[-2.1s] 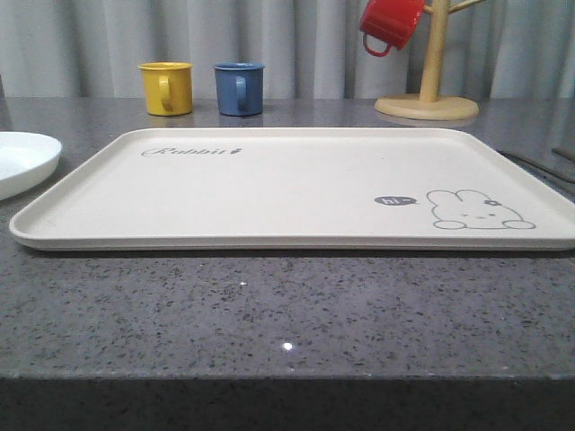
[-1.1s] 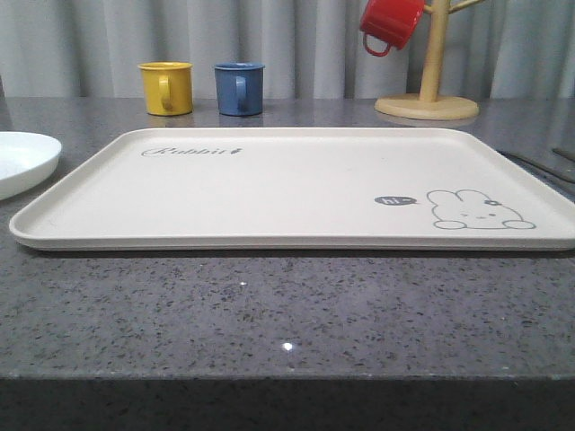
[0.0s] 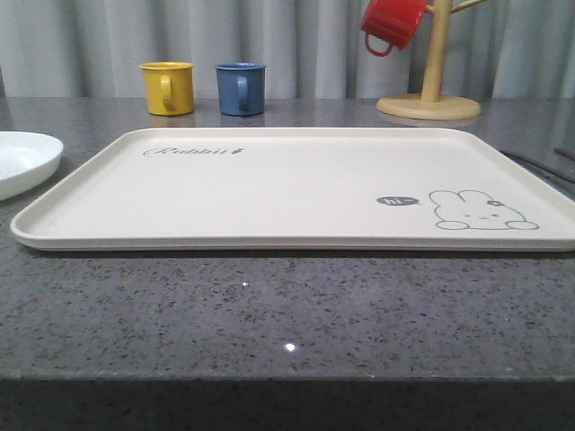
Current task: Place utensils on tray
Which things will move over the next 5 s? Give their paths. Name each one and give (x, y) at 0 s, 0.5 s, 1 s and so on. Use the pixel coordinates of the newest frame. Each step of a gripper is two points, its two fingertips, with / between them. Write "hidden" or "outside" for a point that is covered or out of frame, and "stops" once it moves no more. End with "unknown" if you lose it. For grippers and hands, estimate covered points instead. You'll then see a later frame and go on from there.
white plate: (22, 163) (22, 163) (22, 163) (22, 163) (22, 163) (19, 155) (27, 116) (105, 71) (192, 124) (206, 160) (204, 167)
robot's left gripper: outside outside outside outside outside outside outside outside (263, 116)/(264, 117) (272, 164)/(273, 165) (255, 160)/(277, 175)

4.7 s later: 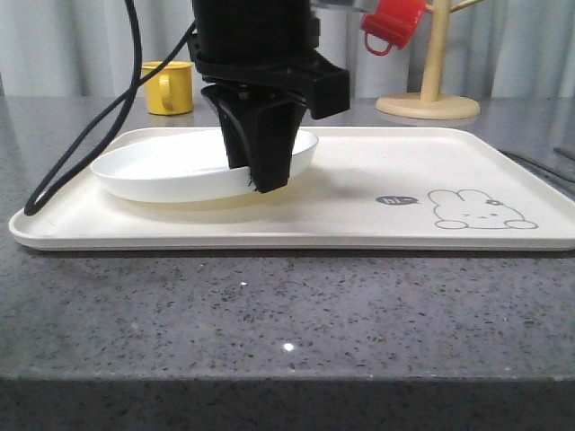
robot's left gripper: (266, 169)/(269, 171) (253, 94)/(277, 105) (17, 7)/(17, 8) outside outside outside outside stops
robot's right gripper: outside outside outside outside outside outside outside outside outside (567, 162)/outside (562, 177)/outside

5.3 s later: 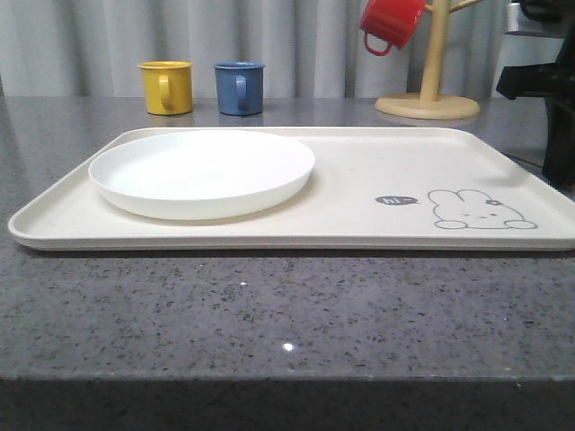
metal fork: (550, 171) (558, 76) (404, 100) (369, 164) (361, 183) stops
robot's right gripper: (573, 176)/outside outside (401, 83)/(410, 84) (362, 150)/(370, 151) (361, 167)/(368, 167) (356, 149)/(387, 150) (407, 67)/(439, 68) outside outside outside outside

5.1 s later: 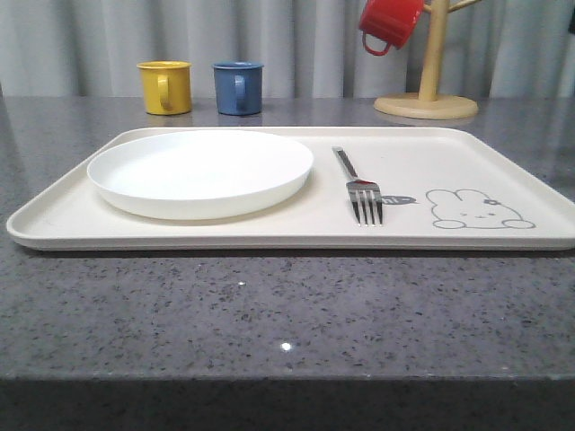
metal chopsticks: hidden (485, 105) (432, 167) (422, 188) (417, 189) stops
robot's right gripper: outside (482, 86)/(501, 86) (435, 163)/(453, 164) (423, 181)/(441, 182) (400, 170)/(446, 172) (484, 68)/(536, 68) outside outside outside outside (570, 69)/outside

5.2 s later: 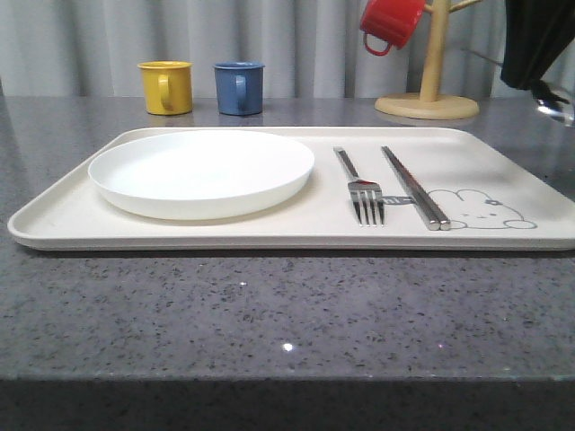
metal spoon: (534, 87) (487, 160) (479, 191) stops
robot's right gripper: (528, 77)/(538, 77) (475, 160)/(484, 160) (474, 178)/(483, 178) (445, 158)/(495, 158) (506, 6)/(510, 6) outside outside outside stops

